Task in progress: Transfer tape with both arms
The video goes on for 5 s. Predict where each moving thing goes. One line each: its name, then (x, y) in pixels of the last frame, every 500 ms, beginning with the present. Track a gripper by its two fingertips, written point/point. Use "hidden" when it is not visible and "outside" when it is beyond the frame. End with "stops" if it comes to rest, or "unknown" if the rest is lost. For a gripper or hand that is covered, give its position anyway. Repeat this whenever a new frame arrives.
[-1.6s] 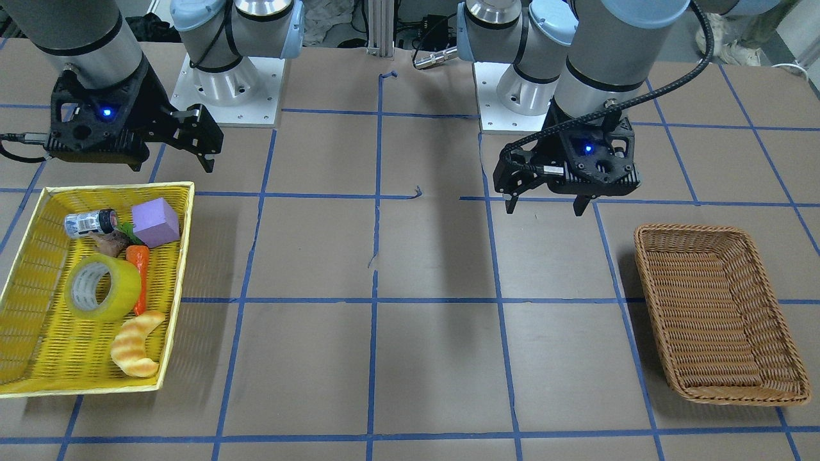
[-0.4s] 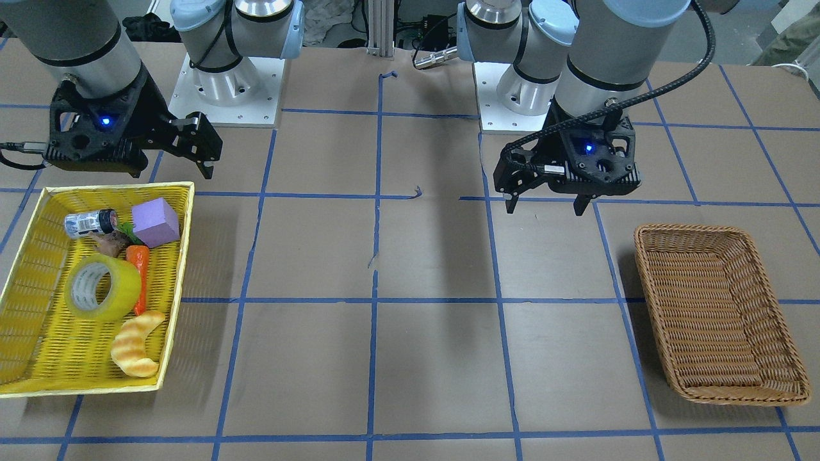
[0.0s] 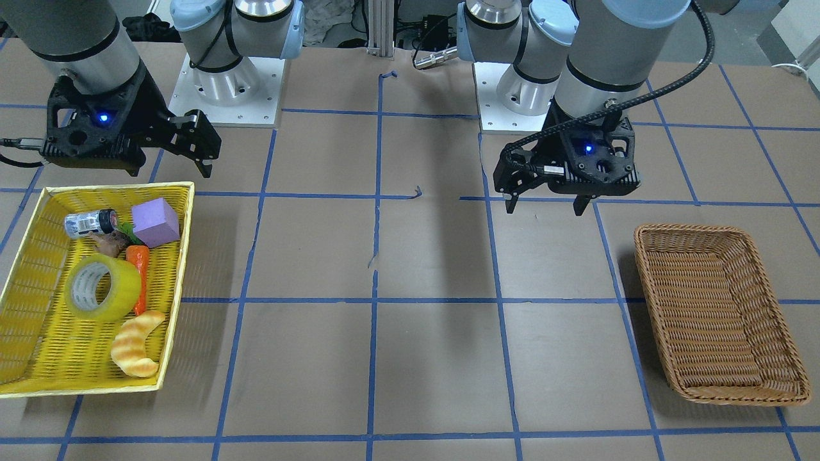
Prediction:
yellow tape roll: (104, 287) (104, 287) (104, 287) (104, 287) (104, 287) (104, 287) (109, 282) (120, 273) (151, 264) (257, 250) (364, 237)
robot's left gripper: (574, 210)/(512, 209) (573, 209)/(512, 207) (570, 202)/(509, 200) stops
robot's right gripper: (207, 174)/(142, 174) (208, 174)/(143, 174) (198, 184)/(135, 182) (130, 237)/(70, 234) (124, 287)/(71, 284) (143, 297)/(95, 294) (141, 295)/(119, 291) (113, 288)/(101, 287) (203, 276)/(190, 273) (355, 261)/(344, 257) (424, 246)/(415, 242)

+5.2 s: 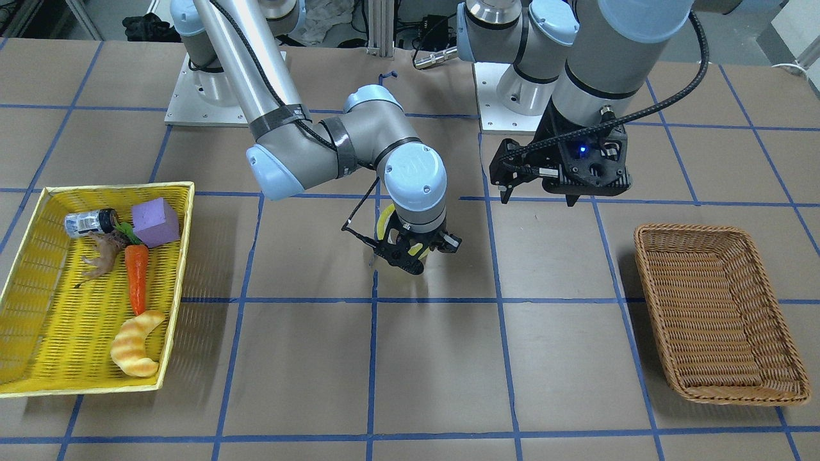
yellow tape roll: (405, 232) (408, 233) (412, 235) (413, 236) (413, 236) (413, 236) (413, 236) (413, 236) (413, 236) (434, 242) (469, 252)
robot's left gripper: (566, 201)/(506, 199) (565, 201)/(506, 199) (558, 198)/(500, 196) (532, 193)/(477, 189) (492, 200)/(441, 194) (462, 232)/(417, 224) (457, 250)/(414, 243) (454, 246)/(413, 240) (446, 247)/(416, 241) (438, 247)/(428, 246) (500, 261)/(489, 259)
robot's right gripper: (432, 243)/(423, 238) (434, 244)/(405, 230) (336, 246)/(287, 229) (236, 216)/(176, 207) (219, 198)/(155, 192) (216, 186)/(151, 187) (210, 185)/(145, 188) stops

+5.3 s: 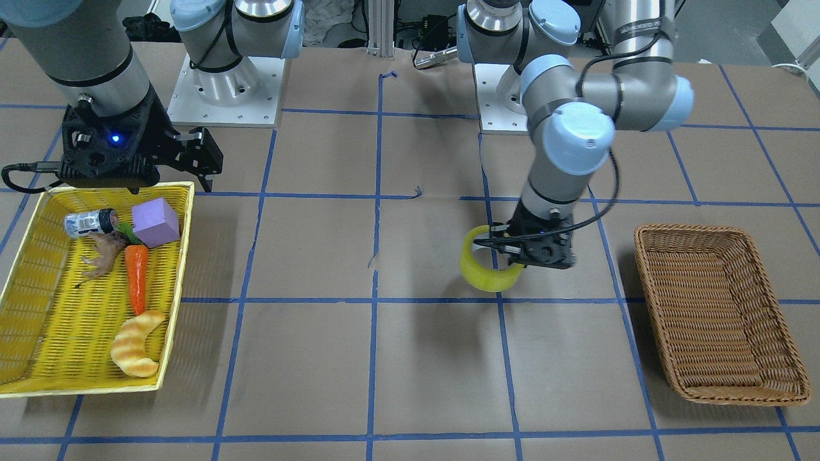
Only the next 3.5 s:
yellow tape roll: (492, 259) (590, 265) (689, 271) (713, 299) (711, 306) stops
robot's left gripper: (587, 262)/(575, 261) (712, 248)/(700, 246) (750, 276)/(738, 274) (743, 299)/(731, 297) (793, 305)/(740, 300) (756, 288)/(698, 290) (671, 230)/(613, 236) (616, 191)/(554, 195)
robot's right gripper: (208, 188)/(143, 190) (210, 188)/(144, 191) (209, 188)/(144, 191) (209, 188)/(143, 191) (208, 186)/(142, 188) (212, 154)/(148, 156) stops

